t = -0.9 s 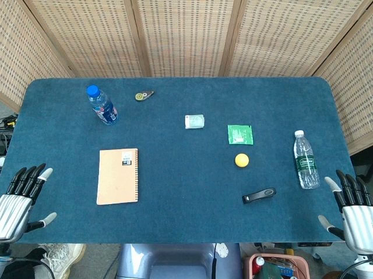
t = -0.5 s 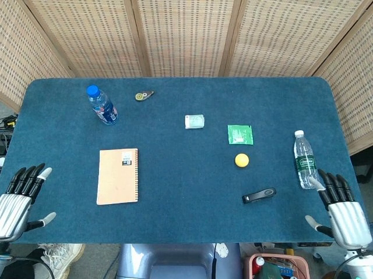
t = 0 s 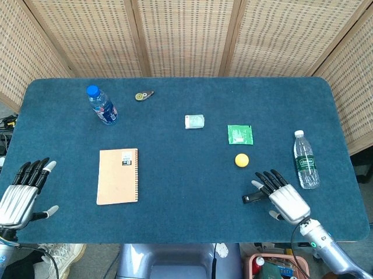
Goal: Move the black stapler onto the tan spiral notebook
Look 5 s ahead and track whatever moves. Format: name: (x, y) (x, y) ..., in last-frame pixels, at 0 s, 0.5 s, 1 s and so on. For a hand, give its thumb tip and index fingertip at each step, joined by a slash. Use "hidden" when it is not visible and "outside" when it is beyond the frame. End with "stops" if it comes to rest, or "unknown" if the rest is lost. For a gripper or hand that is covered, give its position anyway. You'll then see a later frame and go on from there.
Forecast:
black stapler: (259, 195) (259, 195) (256, 192) (225, 173) (182, 174) (169, 180) (166, 179) stops
left robot hand: (58, 207)/(55, 162) (61, 206)/(59, 162) (60, 206)/(58, 161) (60, 203)/(58, 158) (60, 200)/(58, 155) (60, 198)/(57, 153) (63, 197)/(64, 153) (70, 183)/(81, 145) (135, 183)/(147, 173) (162, 187)/(173, 185) (165, 188)/(175, 188)
right robot hand: (270, 212)/(252, 182) (256, 208)/(240, 186) (249, 201)/(240, 188) (219, 181)/(207, 173) (176, 187)/(165, 184) (165, 193)/(154, 192) (183, 190)/(172, 181) (268, 182)/(260, 151) (306, 190)/(310, 154) (319, 191)/(328, 153) (321, 190)/(331, 153)

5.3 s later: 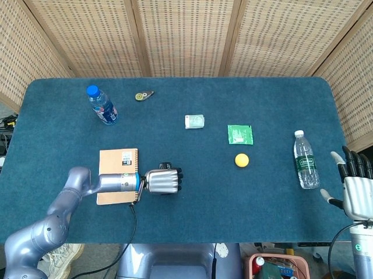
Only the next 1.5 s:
black stapler: (166, 178) (141, 169) (108, 176) (110, 177)
left robot hand: (166, 187)/(175, 188) (140, 181)/(151, 182) (107, 186)/(118, 187) (109, 186)/(119, 185)
right robot hand: (321, 190)/(332, 152) (316, 193)/(325, 155) (311, 196)/(318, 158) (311, 196)/(318, 158)

